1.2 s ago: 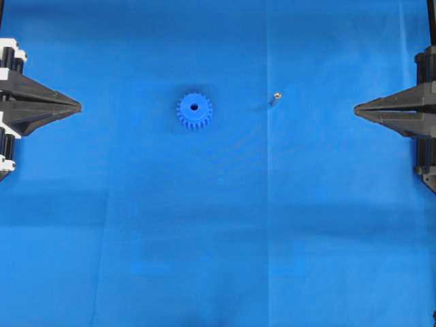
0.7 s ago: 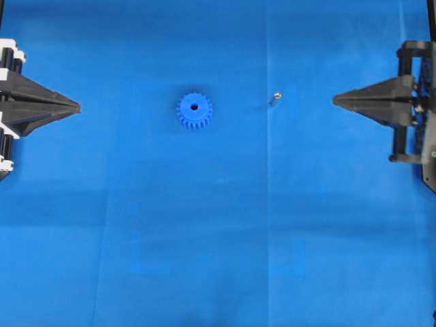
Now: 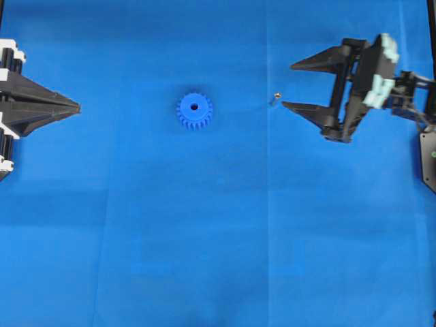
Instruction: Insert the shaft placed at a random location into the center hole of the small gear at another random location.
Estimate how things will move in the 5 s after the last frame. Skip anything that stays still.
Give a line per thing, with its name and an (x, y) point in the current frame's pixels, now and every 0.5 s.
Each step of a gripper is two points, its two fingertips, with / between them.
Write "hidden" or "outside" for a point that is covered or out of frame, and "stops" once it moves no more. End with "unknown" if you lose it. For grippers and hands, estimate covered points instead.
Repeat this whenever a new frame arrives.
small metal shaft: (276, 98) (276, 98) (276, 98) (279, 91) (282, 84) (277, 82) (239, 86) (199, 95) (192, 97) stops
robot's right gripper: (275, 102)/(285, 68) (261, 104)/(273, 74) (262, 102)/(270, 82) (265, 95)/(266, 91) (269, 85)/(271, 81) (271, 82)/(273, 78) (224, 87)/(225, 83) (184, 97)/(185, 93) (178, 98)/(179, 95) (177, 102)/(178, 98) (176, 102)/(178, 98)

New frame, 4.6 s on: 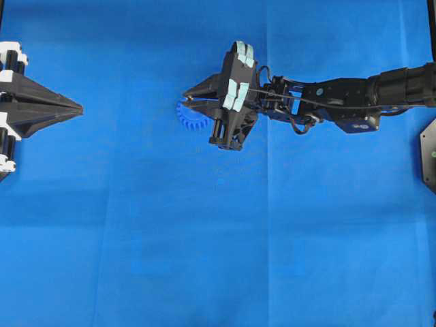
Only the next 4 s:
small metal shaft: (189, 99) (189, 96) (189, 93) (191, 97) (193, 102) (195, 105) stops
robot's right gripper: (176, 101)/(178, 98) (176, 102)/(177, 98) (175, 93)/(176, 89) (178, 98)/(179, 95) (179, 104)/(180, 100) (180, 105)/(181, 102) (173, 123)/(185, 87) (171, 112)/(182, 76) (182, 113)/(193, 77)

